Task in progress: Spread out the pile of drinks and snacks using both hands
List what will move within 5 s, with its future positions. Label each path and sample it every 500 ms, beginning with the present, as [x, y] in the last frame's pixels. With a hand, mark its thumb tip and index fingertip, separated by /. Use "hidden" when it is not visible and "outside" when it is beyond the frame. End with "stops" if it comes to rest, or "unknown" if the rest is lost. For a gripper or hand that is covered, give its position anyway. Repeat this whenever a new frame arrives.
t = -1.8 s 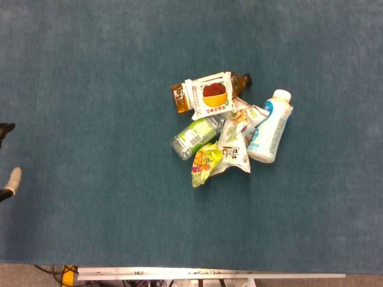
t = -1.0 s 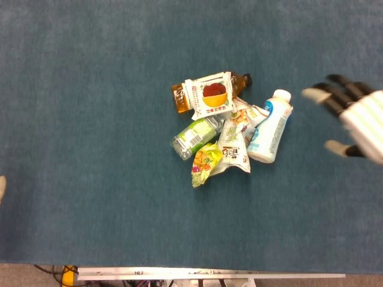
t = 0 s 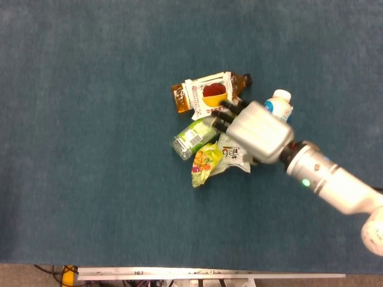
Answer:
white bottle with blue label: [270, 127] [270, 127] [270, 127] [270, 128] [276, 130] stops
yellow snack bag: [205, 163] [205, 163] [205, 163] [209, 163] [214, 169] [204, 181] [197, 185] [199, 184] [206, 185] [218, 191] [234, 194]
right robot hand: [245, 158]/[205, 121] [229, 176]/[187, 148] [215, 190]/[175, 170] [211, 187]/[185, 174] [216, 190]/[190, 179] [210, 195]/[182, 185] [206, 198]/[176, 184] [209, 199]/[176, 185] [216, 199]/[181, 185] [238, 194]/[201, 177] [267, 186]/[229, 162]

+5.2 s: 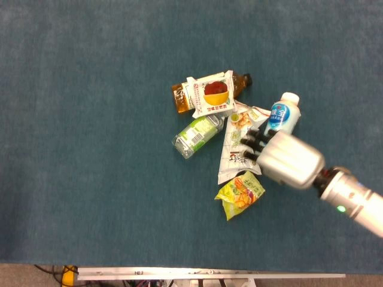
white bottle with blue label: [278, 130] [278, 130] [278, 130] [277, 130] [285, 140] [294, 146] [281, 149] [245, 151] [214, 164] [206, 171] [202, 166]
right robot hand: [280, 181]/[242, 154] [301, 160]/[266, 130] [304, 153]/[271, 123] [298, 152]/[264, 124] [301, 160]/[268, 134] [302, 164]/[272, 138] [289, 165]/[263, 136] [255, 166]/[230, 135] [224, 175]/[197, 147] [215, 184]/[184, 158] [218, 175]/[186, 147]

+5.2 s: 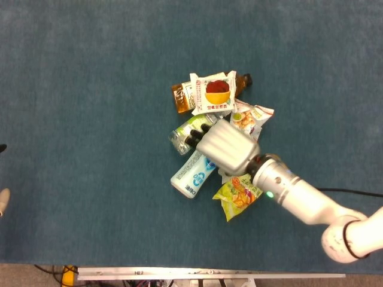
square white pastry packet: [214, 93] [214, 93] [214, 93] [217, 98] [226, 102] [254, 108] [286, 123] [286, 131] [284, 135] stops
left robot hand: [7, 190]/[6, 146] [14, 185]/[16, 141] outside outside outside outside [8, 190]/[8, 146] [20, 183]/[23, 139] [30, 177]/[37, 134] [38, 172]/[46, 129] [60, 162]/[71, 120]
right robot hand: [220, 172]/[187, 142] [251, 135]/[217, 91] [237, 118]/[207, 76] [232, 115]/[205, 77] [237, 118]/[213, 83] [265, 124]/[241, 86] [298, 140]/[274, 102] [307, 138]/[281, 91] [314, 134]/[287, 79] [316, 126]/[292, 69] [323, 123]/[301, 63]

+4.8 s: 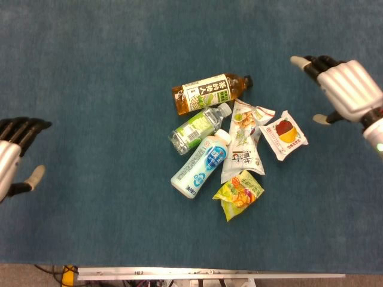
brown tea bottle: [211, 93] [211, 93] [211, 93] [211, 93] [211, 93] [211, 93] [211, 93] [211, 93] [210, 91] [209, 86] [207, 80]
clear bottle with green label: [199, 129] [199, 129] [199, 129] [199, 129] [199, 129] [199, 129] [199, 129] [199, 128] [199, 125] [197, 117] [196, 115]
white bottle with blue label: [200, 164] [200, 164] [200, 164] [200, 164] [200, 164] [200, 164] [200, 164] [200, 163] [197, 156] [192, 143] [190, 141]
left robot hand: [42, 167]/[51, 124] [87, 156]/[102, 115] [132, 179]/[152, 141] [169, 198]/[195, 163] [192, 201]/[220, 165] [204, 197]/[232, 156] [208, 196]/[236, 153] [203, 191]/[231, 149] [189, 177]/[213, 135] [176, 156]/[195, 112] [170, 155]/[190, 110]
right robot hand: [314, 118]/[291, 59] [336, 132]/[315, 69] [352, 137]/[335, 74] [359, 139]/[343, 76] [363, 140]/[348, 77] [366, 141]/[353, 78] stops

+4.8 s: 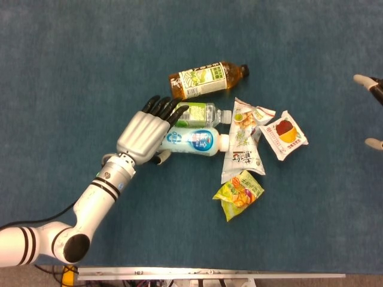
white bottle with blue label: [190, 141] [190, 141] [190, 141] [190, 141] [189, 148] [188, 153] [188, 154] [187, 153] [175, 152] [132, 149] [120, 151]
left robot hand: [169, 152]/[189, 107] [171, 158]/[192, 114] [170, 162]/[191, 120] [165, 164]/[184, 127] [162, 175]/[181, 141] [162, 177]/[182, 138] [162, 174]/[180, 136] [163, 171]/[178, 138] [152, 168]/[164, 135] [109, 162]/[118, 132] [104, 161]/[115, 126]
right robot hand: [366, 142]/[354, 78] [366, 143]/[355, 79] [367, 143]/[356, 80] [368, 144]/[357, 80] [369, 144]/[359, 79] [371, 144]/[361, 79] [372, 144]/[363, 79] [371, 144]/[363, 79] [371, 144]/[362, 79] [367, 144]/[357, 79] [367, 144]/[358, 79]

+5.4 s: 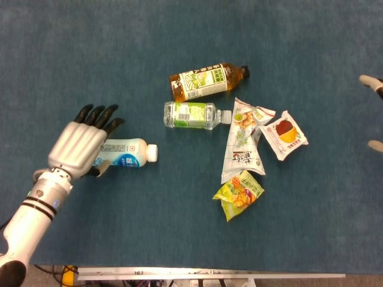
yellow snack bag: [238, 194] [238, 194] [238, 194] [238, 194] [238, 194] [238, 194] [240, 193] [241, 192] [242, 192] [248, 192] [259, 193]
square white pastry packet: [284, 135] [284, 135] [284, 135] [284, 135] [284, 135] [291, 134] [306, 135] [318, 137] stops
long white snack bag: [244, 140] [244, 140] [244, 140] [244, 140] [244, 140] [251, 138] [270, 134] [283, 132] stops
left robot hand: [109, 162]/[124, 121] [137, 153]/[153, 115] [140, 154]/[156, 118] [115, 161]/[129, 123] [87, 168]/[97, 129] [88, 171]/[99, 132] [92, 173]/[103, 134] [90, 173]/[101, 134] [87, 174]/[97, 135] [92, 174]/[102, 136] [98, 174]/[108, 135]
right robot hand: [369, 143]/[360, 78] [369, 134]/[361, 69] [351, 127]/[332, 66] [308, 147]/[274, 98] [267, 179]/[221, 141] [276, 181]/[232, 144] [295, 178]/[254, 136] [286, 190]/[243, 150] [259, 216]/[208, 185] [274, 217]/[224, 186] [296, 207]/[248, 169]

